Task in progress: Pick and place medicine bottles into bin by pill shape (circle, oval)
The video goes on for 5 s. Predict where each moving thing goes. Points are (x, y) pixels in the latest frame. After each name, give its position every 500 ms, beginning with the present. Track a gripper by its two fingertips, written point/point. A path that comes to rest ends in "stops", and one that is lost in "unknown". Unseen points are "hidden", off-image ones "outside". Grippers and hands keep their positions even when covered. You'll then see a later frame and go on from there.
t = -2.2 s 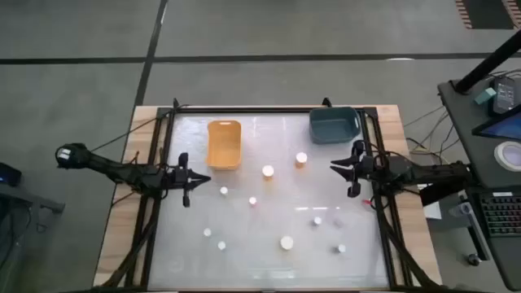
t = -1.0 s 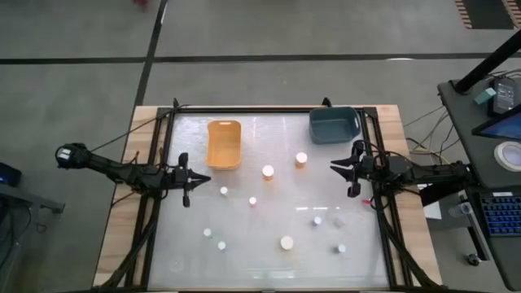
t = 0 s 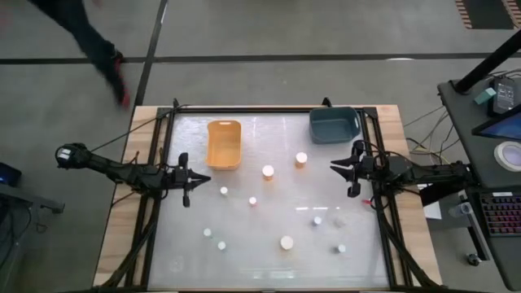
robot's left gripper: (211, 180)/(211, 180) (211, 180)/(211, 180) (211, 180)/(211, 180) (211, 177)/(211, 177) (211, 177)/(211, 177) (204, 164)/(204, 164) (215, 163)/(215, 163) (251, 165)/(251, 165) (267, 165)/(267, 165) (269, 164)/(271, 169) (267, 161)/(272, 175)
robot's right gripper: (328, 169)/(329, 165) (328, 168)/(329, 165) (328, 168)/(329, 165) (329, 168)/(329, 165) (329, 166)/(329, 163) (330, 167)/(330, 163) (340, 157)/(341, 153) (351, 145)/(352, 141) (347, 147)/(348, 143) stops

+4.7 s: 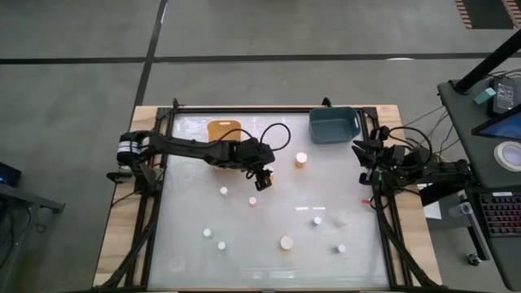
large orange pill bottle: (268, 173) (268, 173) (268, 173) (268, 173) (258, 156) hidden hidden hidden hidden hidden hidden
robot's left gripper: (267, 161)/(271, 172) (266, 163)/(271, 177) (267, 164)/(271, 176) (267, 167)/(270, 176) (258, 146)/(263, 156) (230, 124)/(239, 131) (215, 127)/(224, 131) (216, 131)/(225, 135) (217, 134)/(225, 139) stops

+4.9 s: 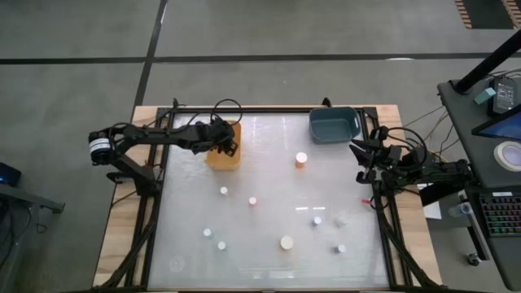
robot's left gripper: (216, 133)/(228, 140) (223, 127)/(234, 136) (244, 143)/(251, 159) (245, 142)/(250, 159) (240, 144)/(246, 160) (233, 144)/(238, 160) stops
robot's right gripper: (342, 147)/(344, 143) (343, 147)/(343, 143) (339, 150)/(339, 146) (311, 155)/(311, 151) (292, 169)/(293, 166) (274, 177)/(275, 173) (266, 189)/(266, 185) (262, 198)/(262, 193) (254, 206)/(253, 193) (251, 208)/(251, 196) (250, 206)/(250, 197)

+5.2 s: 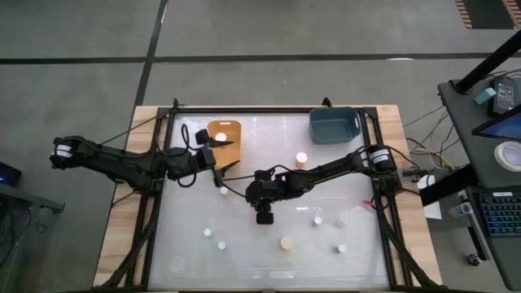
small red pill bottle: (252, 202) (252, 202) hidden hidden hidden hidden hidden hidden hidden hidden (331, 124)
robot's right gripper: (250, 205)/(250, 198) (250, 204)/(250, 198) (255, 181)/(256, 175) (277, 134)/(280, 130) (303, 110)/(308, 107) (324, 111)/(329, 109) (327, 115)/(332, 114) (328, 119)/(333, 117) (328, 121)/(336, 120) (329, 117)/(338, 115) (322, 123)/(329, 119)

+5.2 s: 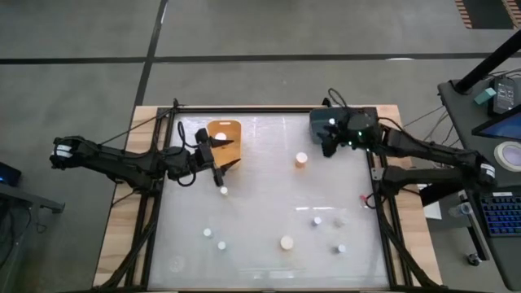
small green pill bottle: (224, 192) (224, 192) (224, 192) (224, 192) (224, 192) (224, 192) (224, 193) (228, 195) (237, 192) (245, 188) (249, 186)
robot's left gripper: (234, 142)/(240, 158) (239, 156)/(244, 170) (232, 183)/(235, 198) (215, 192)/(219, 206) (215, 187)/(220, 199) (222, 189)/(227, 201) (226, 191)/(230, 200) (230, 196)/(231, 200) (243, 193)/(244, 197) (250, 188)/(251, 192) (253, 183)/(254, 188)
robot's right gripper: (316, 134)/(322, 128) (307, 155)/(310, 147) (306, 167)/(307, 157) (305, 168)/(306, 159) (305, 168)/(306, 159) (305, 168)/(306, 159) (305, 168)/(306, 159) (305, 168)/(306, 159) (300, 169)/(301, 160) (288, 178)/(288, 168) (271, 182)/(271, 168)

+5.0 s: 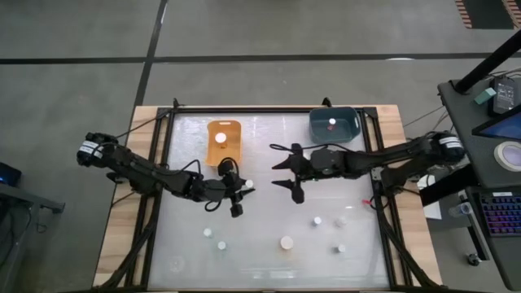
small green pill bottle: (249, 186) (249, 186) (249, 186) (249, 186) (249, 186) (253, 181) (275, 155) (302, 128) (319, 113) (321, 116) (322, 120)
robot's left gripper: (253, 183)/(254, 188) (253, 183)/(254, 188) (253, 183)/(254, 188) (253, 183)/(254, 188) (253, 183)/(254, 188) (252, 180)/(255, 191) (247, 170)/(250, 183) (242, 145)/(246, 157) (238, 132)/(244, 144) stops
robot's right gripper: (271, 182)/(271, 168) (254, 188)/(253, 174) (248, 191)/(247, 177) (248, 189)/(247, 179) (248, 187)/(248, 181) (249, 185)/(249, 179) (268, 152)/(270, 146) (303, 116)/(307, 113) (318, 111)/(323, 110) (323, 116)/(328, 114) (317, 117)/(322, 116)

